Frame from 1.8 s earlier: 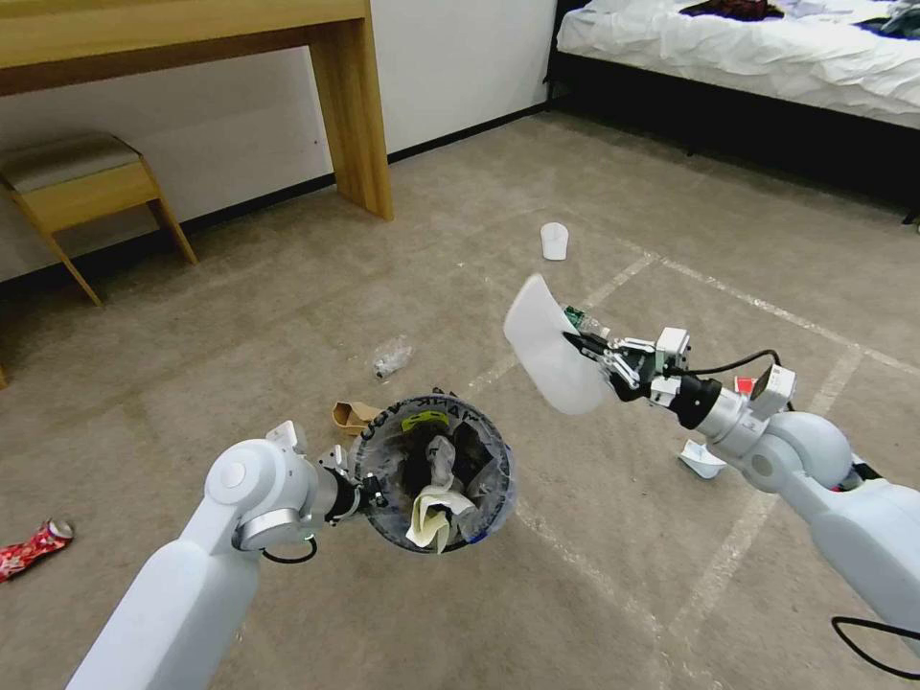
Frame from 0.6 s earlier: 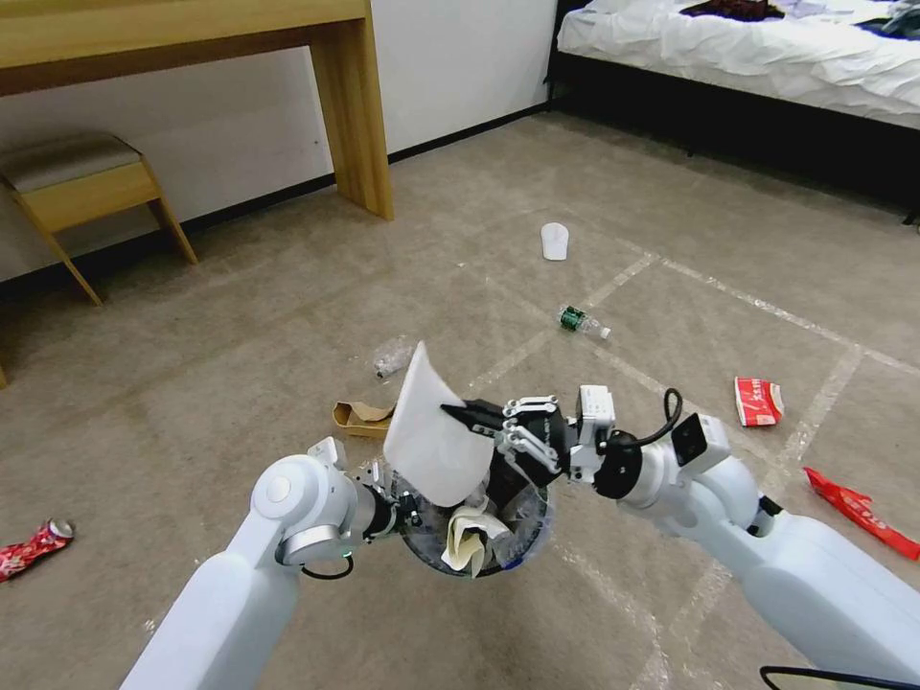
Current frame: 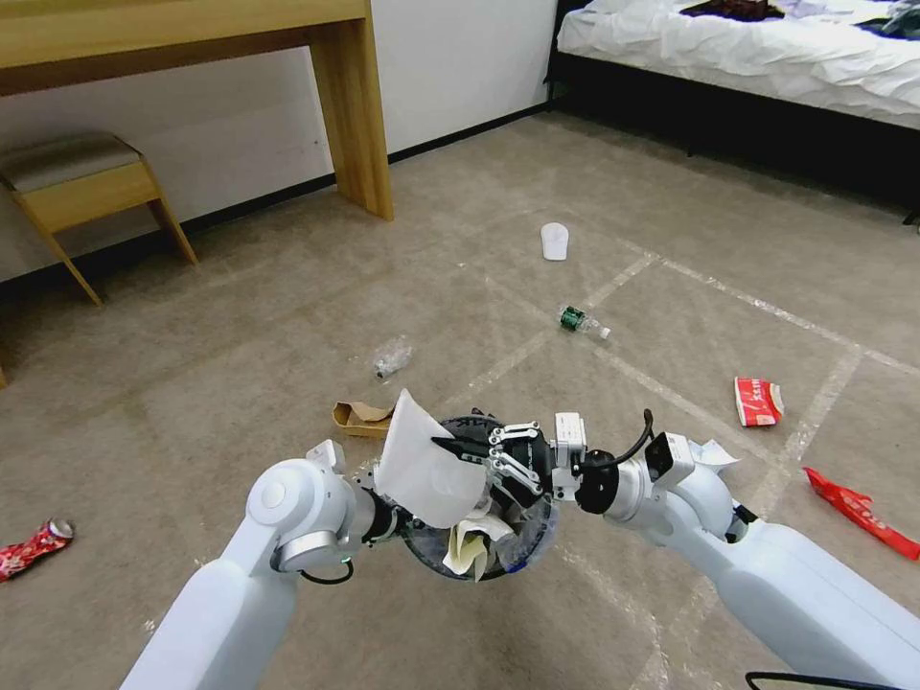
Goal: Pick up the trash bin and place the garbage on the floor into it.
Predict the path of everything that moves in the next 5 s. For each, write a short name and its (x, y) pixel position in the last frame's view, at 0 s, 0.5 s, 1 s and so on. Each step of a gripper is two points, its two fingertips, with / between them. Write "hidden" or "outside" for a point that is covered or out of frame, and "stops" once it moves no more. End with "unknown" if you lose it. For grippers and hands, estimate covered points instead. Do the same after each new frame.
black lined trash bin: (477, 497) (466, 493) (463, 492) (461, 490) (460, 489) (451, 484) (446, 483) (452, 480) (459, 479) (467, 480) (459, 482)
white disposable slipper: (430, 463) (447, 459) (433, 492) (447, 490) (450, 486) (445, 481) (439, 476) (447, 471) (453, 467) (461, 470) (453, 471)
light blue face mask: (707, 459) (707, 459) (707, 459) (707, 459) (707, 459) hidden hidden (705, 457) (700, 454) (635, 427) (552, 402)
long red wrapper: (860, 512) (860, 512) (860, 512) (860, 512) (860, 512) (860, 512) (860, 512) (856, 510) (851, 506) (770, 456) (671, 408)
robot's left gripper: (421, 525)/(421, 525) (413, 523)/(413, 523) (412, 521)/(412, 521) (410, 521)/(411, 521) (411, 520)/(411, 520) (401, 516)/(402, 515) (395, 507)/(396, 507) (402, 497)/(402, 497) (409, 496)/(409, 496) (417, 499)/(417, 499) (407, 500)/(407, 500)
robot's right gripper: (442, 440)/(442, 440) (458, 435)/(458, 436) (463, 413)/(456, 448) (471, 401)/(456, 471) (477, 393)/(461, 462) (524, 350)/(500, 408) (639, 367)/(599, 397) (689, 412)/(642, 439) (726, 434)/(672, 456) (763, 456)/(703, 475) (749, 449)/(690, 465)

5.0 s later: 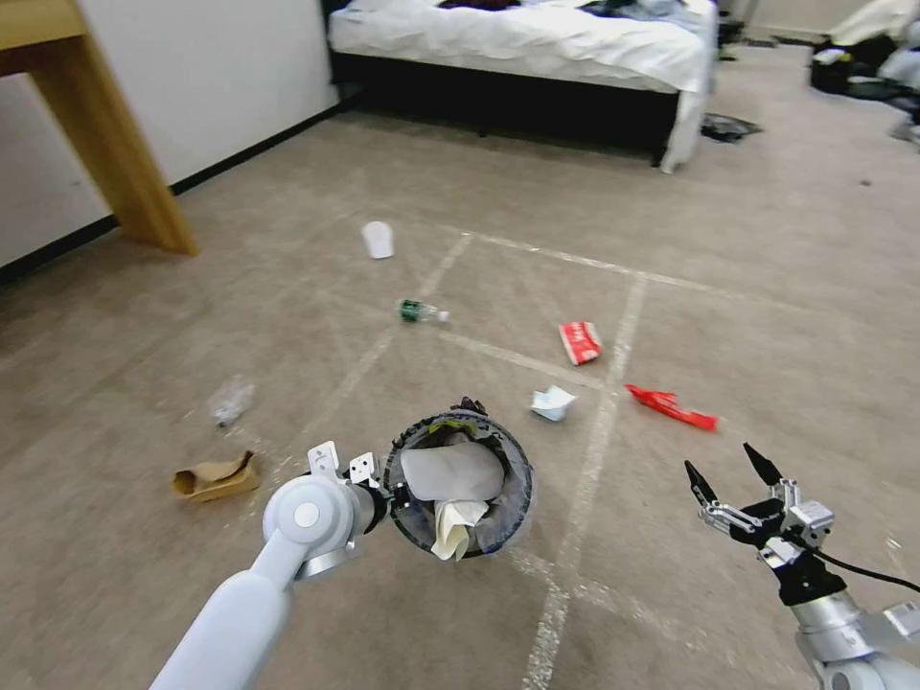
black lined trash bin: (459, 482) (459, 482) (459, 484) (457, 482) (456, 479) (453, 477) (444, 473) (427, 465) (424, 462) (432, 461) (437, 464)
white disposable slipper: (453, 471) (451, 471) (451, 473) (449, 470) (447, 468) (444, 465) (436, 461) (420, 455) (417, 452) (425, 452) (431, 454)
light blue face mask: (552, 402) (515, 397) (516, 401) (524, 427) (531, 452) (543, 480) (563, 507) stops
long red wrapper: (671, 408) (628, 392) (631, 397) (645, 422) (659, 447) (676, 474) (700, 499) stops
robot's left gripper: (407, 500)/(407, 500) (406, 499)/(406, 499) (407, 502)/(407, 502) (406, 500)/(406, 500) (401, 498)/(401, 498) (400, 495)/(401, 494) (391, 492)/(391, 492) (376, 482)/(376, 482) (372, 480)/(372, 480) (383, 479)/(384, 478) (389, 483)/(389, 482)
robot's right gripper: (749, 449)/(690, 465) (719, 451)/(662, 472) (701, 443)/(647, 468) (709, 442)/(654, 467) (698, 435)/(645, 461) (692, 434)/(641, 460) (680, 431)/(630, 459) (654, 403)/(612, 425) (656, 407)/(616, 418) (669, 423)/(630, 435) (646, 441)/(609, 454)

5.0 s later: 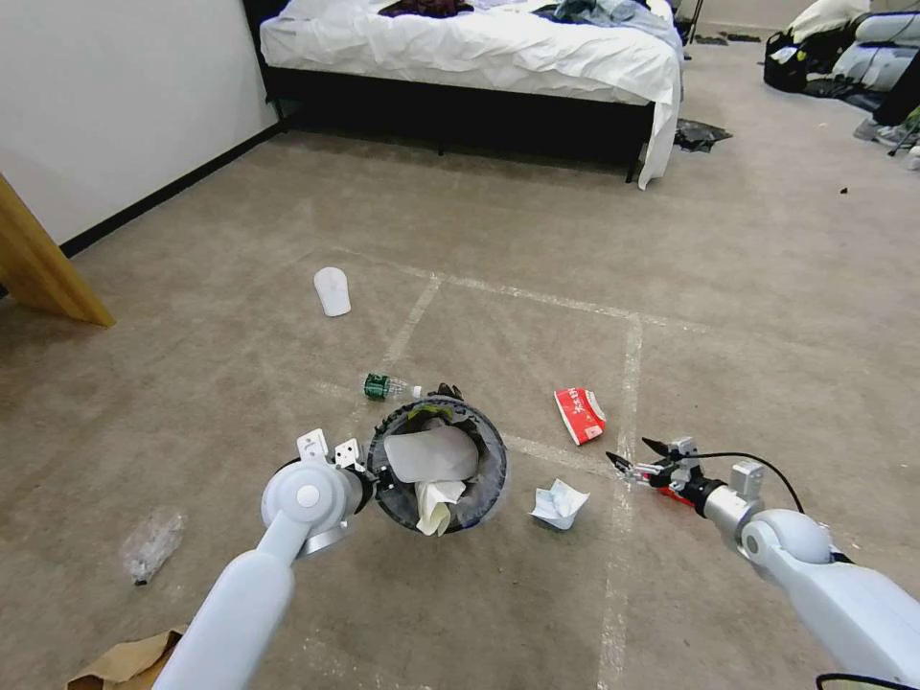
black lined trash bin: (437, 464) (437, 469) (439, 470) (440, 471) (441, 472) (440, 474) (440, 477) (439, 473) (442, 469) (452, 482) (466, 501)
white disposable slipper: (431, 454) (431, 459) (432, 460) (433, 462) (434, 463) (434, 465) (433, 467) (433, 463) (437, 460) (448, 471) (460, 488)
light blue face mask: (559, 505) (559, 505) (558, 505) (557, 505) (556, 505) (559, 505) (564, 505) (589, 487) (600, 439) (578, 397) (547, 363)
robot's left gripper: (389, 483)/(389, 482) (389, 487)/(389, 487) (393, 490)/(393, 490) (394, 490)/(394, 490) (393, 492)/(393, 492) (391, 492)/(391, 492) (391, 494)/(391, 494) (391, 493)/(391, 493) (389, 491)/(390, 491) (404, 510)/(405, 510) (408, 520)/(408, 520)
robot's right gripper: (646, 441)/(609, 454) (612, 462)/(580, 477) (586, 467)/(556, 483) (580, 498)/(549, 513) (567, 501)/(536, 515) (557, 498)/(541, 505) (552, 501)/(552, 501) (584, 486)/(584, 486) (597, 431)/(597, 431) (560, 370)/(560, 370) (524, 341)/(524, 341)

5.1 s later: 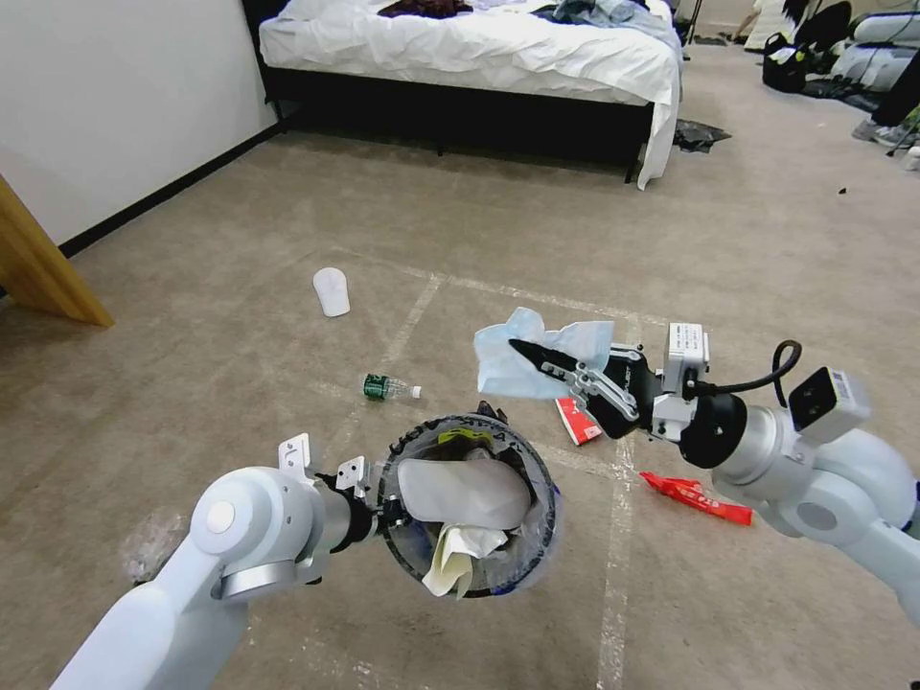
light blue face mask: (540, 357) (515, 408) (503, 437) (497, 461) (485, 490) (470, 516) (463, 531) (466, 525) (478, 499) (494, 504) (495, 518)
robot's left gripper: (408, 520)/(409, 520) (410, 514)/(411, 514) (417, 509)/(417, 509) (422, 506)/(422, 506) (420, 508)/(421, 508) stops
robot's right gripper: (520, 343)/(520, 343) (493, 395)/(493, 395) (484, 422)/(484, 422) (479, 452)/(479, 453) (485, 450)/(478, 476) (496, 433)/(477, 499) (498, 433)/(477, 507) (500, 430)/(478, 504) (515, 406)/(489, 469) (524, 431)/(501, 493) (523, 440)/(501, 503)

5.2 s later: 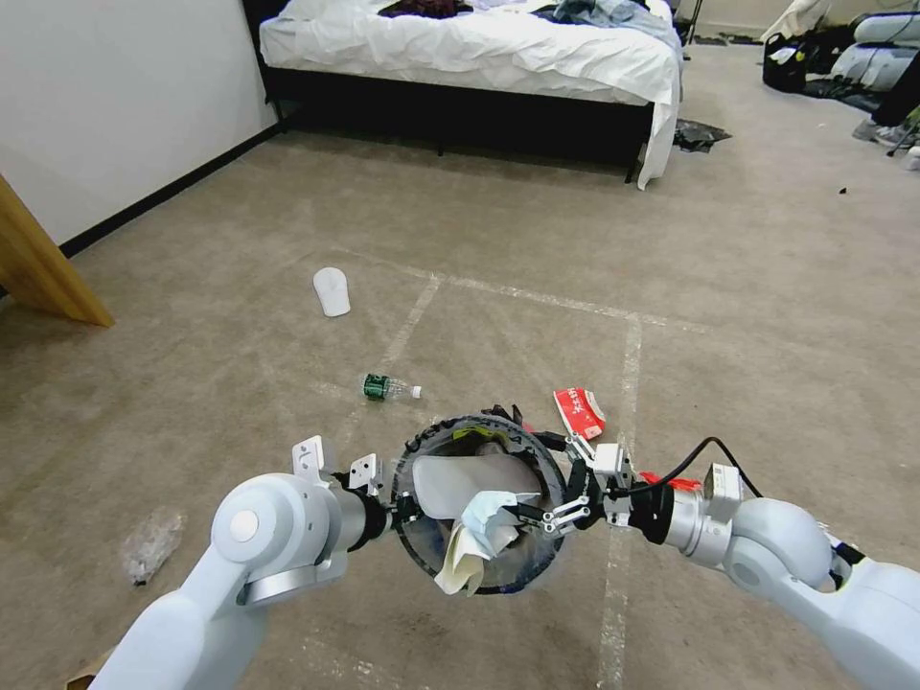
black lined trash bin: (479, 503) (477, 497) (477, 499) (476, 500) (468, 498) (458, 490) (450, 482) (448, 477) stops
white disposable slipper: (476, 486) (470, 486) (471, 496) (470, 499) (463, 498) (455, 490) (446, 483) (444, 478) (446, 474) stops
light blue face mask: (493, 519) (479, 528) (496, 507) (502, 497) (496, 497) (488, 490) (479, 483) (477, 477) stops
robot's left gripper: (421, 512)/(421, 512) (419, 513)/(419, 513) (418, 513)/(419, 512) (418, 513)/(418, 513) (409, 512)/(409, 512) (399, 505)/(399, 505) (392, 500)/(392, 499) (391, 495)/(391, 495) (398, 494)/(398, 493) (396, 489)/(396, 489) (393, 486)/(393, 486)
robot's right gripper: (521, 438)/(499, 502) (512, 428)/(493, 504) (513, 426)/(495, 505) (520, 416)/(499, 490) (520, 384)/(494, 456) (550, 336)/(516, 394) (614, 304)/(572, 339) (674, 342)/(627, 362) (722, 391)/(668, 405) (704, 394)/(655, 407) (714, 401)/(665, 411)

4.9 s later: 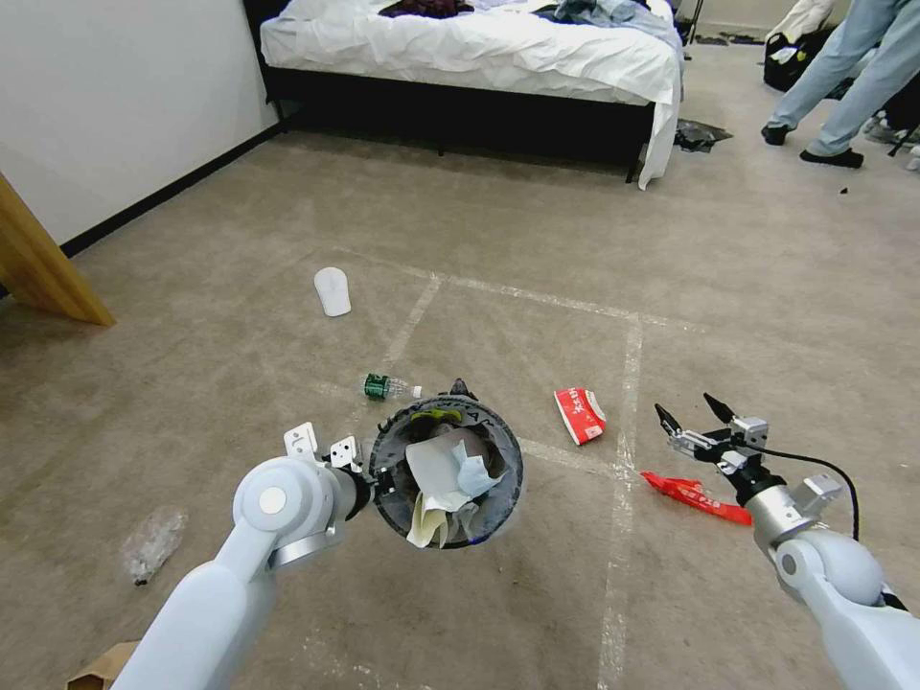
black lined trash bin: (446, 470) (447, 471) (447, 472) (448, 474) (451, 476) (456, 478) (465, 478) (474, 479) stops
white disposable slipper: (443, 470) (444, 471) (444, 472) (444, 474) (448, 476) (452, 478) (461, 478) (469, 480) stops
light blue face mask: (474, 470) (474, 471) (474, 472) (475, 474) (478, 476) (483, 478) (491, 478) (500, 480) stops
robot's left gripper: (393, 487)/(393, 486) (394, 486)/(394, 485) (393, 487)/(393, 487) (393, 490)/(394, 489) (395, 492)/(395, 492) (404, 494)/(404, 493) (414, 493)/(414, 493) (420, 494)/(420, 493) stops
robot's right gripper: (711, 398)/(662, 408) (725, 405)/(675, 416) (732, 402)/(682, 411) (736, 413)/(686, 422) (729, 429)/(684, 442) (747, 456)/(708, 476) (737, 477)/(701, 497) (727, 477)/(690, 498) (722, 478)/(685, 500) (714, 483)/(677, 504) (705, 490)/(685, 500)

